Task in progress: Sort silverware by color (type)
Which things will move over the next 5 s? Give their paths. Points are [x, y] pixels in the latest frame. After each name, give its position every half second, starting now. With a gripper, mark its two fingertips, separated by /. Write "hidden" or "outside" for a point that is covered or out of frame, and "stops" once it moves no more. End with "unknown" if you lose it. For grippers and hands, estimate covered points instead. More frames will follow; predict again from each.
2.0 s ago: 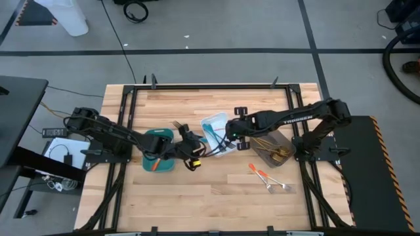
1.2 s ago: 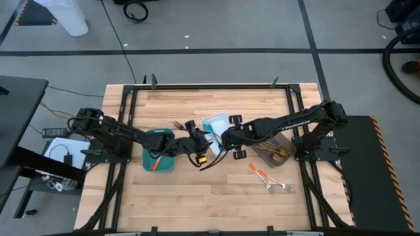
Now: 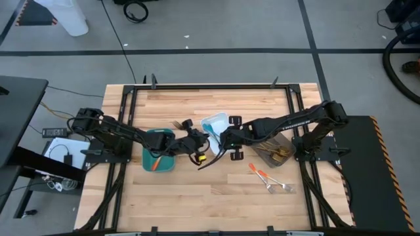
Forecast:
orange-handled fork: [213, 136] [201, 137] [185, 140] [168, 144] [154, 146] [151, 143] [148, 140] [148, 140] [153, 141] [155, 143] [157, 145]
robot's left gripper: [209, 135]/[209, 136] [201, 136]/[201, 137] [187, 142]/[188, 143] [168, 147]/[169, 147] [149, 147]/[150, 147] [140, 143]/[140, 143] [139, 143]/[139, 144] [139, 141]/[139, 142] [141, 146]/[146, 153] [148, 146]/[153, 152] [156, 149]/[161, 154]
robot's right gripper: [227, 141]/[226, 135] [229, 133]/[230, 126] [232, 135]/[233, 128] [232, 135]/[233, 128] [231, 136]/[232, 129] [231, 136]/[232, 129] [231, 136]/[232, 129] [230, 137]/[232, 130] stops

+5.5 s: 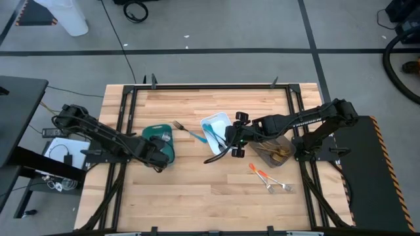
robot's left gripper: [153, 152]/[157, 157] [159, 148]/[163, 154] [172, 149]/[174, 156] [189, 152]/[190, 160] [195, 152]/[195, 161] [199, 146]/[199, 154] [198, 141]/[199, 149] stops
robot's right gripper: [228, 139]/[229, 131] [227, 138]/[228, 131] [226, 139]/[227, 132] [227, 147]/[228, 140] [229, 154]/[230, 147] [237, 162]/[237, 155] [245, 167]/[247, 160] [259, 177]/[261, 171] [269, 184]/[270, 179] [276, 184]/[278, 179] [276, 183]/[278, 178]

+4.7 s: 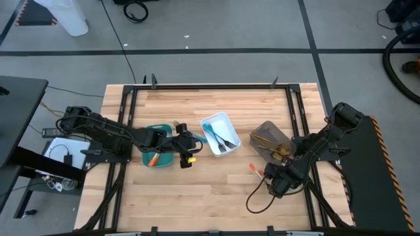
orange-handled fork: [275, 181] [275, 181] [275, 181] [275, 181] [275, 181] [275, 181] [275, 181] [275, 181] [268, 179] [254, 176] [239, 172]
robot's left gripper: [198, 142]/[199, 149] [198, 142]/[199, 149] [198, 143]/[199, 150] [199, 148]/[200, 156] [199, 148]/[200, 156] [199, 148]/[200, 156] [199, 148]/[200, 156] [199, 148]/[200, 156] [206, 156]/[206, 163] [213, 155]/[211, 162] [216, 159]/[213, 166]
robot's right gripper: [276, 182]/[278, 178] [277, 182]/[278, 179] [277, 181]/[277, 181] [275, 181]/[275, 180] [275, 186]/[277, 182] [274, 184]/[277, 179] [275, 183]/[277, 179] [276, 181]/[276, 181] [272, 179]/[272, 179] [255, 177]/[255, 177] [240, 173]/[240, 173]

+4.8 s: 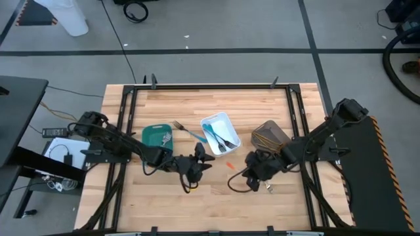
orange-handled fork: [243, 173] [232, 170] [226, 168] [225, 168] [224, 168] [217, 167] [198, 164] [175, 159] [162, 152] [158, 146] [157, 145]
robot's left gripper: [215, 158]/[212, 165] [222, 162]/[218, 169] [229, 161]/[225, 166] [227, 163]/[226, 163] [225, 163]/[224, 163] [214, 163]/[214, 163] [202, 164]/[202, 164] [187, 157]/[187, 158] [174, 152]/[174, 153] [158, 146]/[158, 147] [158, 147]/[159, 148]
robot's right gripper: [244, 175]/[244, 175] [236, 172]/[236, 172] [230, 173]/[230, 173] [229, 170]/[230, 170] [228, 170]/[228, 166] [229, 160]/[228, 154] [230, 150]/[230, 144] [229, 146]/[230, 140] stops

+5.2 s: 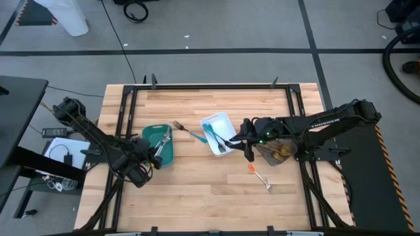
white container: [220, 134] [220, 134] [220, 134] [220, 134] [220, 134] [220, 134] [220, 134] [220, 134] [220, 134] [220, 134] [228, 130]
robot's left gripper: [158, 148]/[159, 149] [156, 150]/[157, 151] [155, 150]/[156, 150] [155, 147]/[160, 151] [167, 148]/[171, 152] [178, 141]/[181, 146] [184, 135]/[186, 141] [189, 131]/[189, 137] [192, 130]/[191, 135] [189, 128]/[189, 134] [189, 132]/[188, 132]
robot's right gripper: [229, 147]/[230, 141] [230, 149]/[230, 143] [228, 150]/[228, 145] [228, 150]/[228, 145] [227, 148]/[228, 143] [227, 150]/[228, 144] [225, 156]/[225, 151] [220, 164]/[221, 159] [219, 168]/[219, 162] stops

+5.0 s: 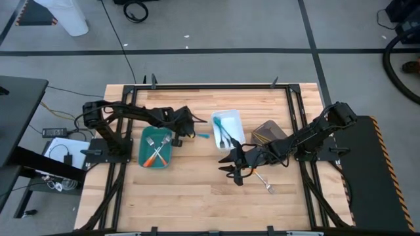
teal-handled fork: [190, 133] [194, 134] [202, 130] [213, 122] [218, 119] [219, 118] [219, 117] [221, 118] [227, 120] [233, 123] [236, 125]
robot's left gripper: [189, 132]/[188, 132] [192, 135]/[192, 135] [196, 129]/[196, 129] [213, 123]/[213, 123] [219, 117]/[219, 117] [220, 117]/[220, 118] [220, 117]/[220, 117] [219, 116]/[220, 121] [211, 128]/[213, 135] [204, 140]/[205, 147] [201, 149]/[201, 155]
robot's right gripper: [218, 168]/[219, 163] [220, 166]/[220, 160] [227, 158]/[228, 152] [223, 141]/[226, 134] [221, 124]/[227, 116] [220, 119]/[224, 112] [221, 112]/[221, 112] [220, 114]/[220, 114] [221, 125]/[221, 125] [228, 126]/[228, 126] [232, 132]/[232, 132]

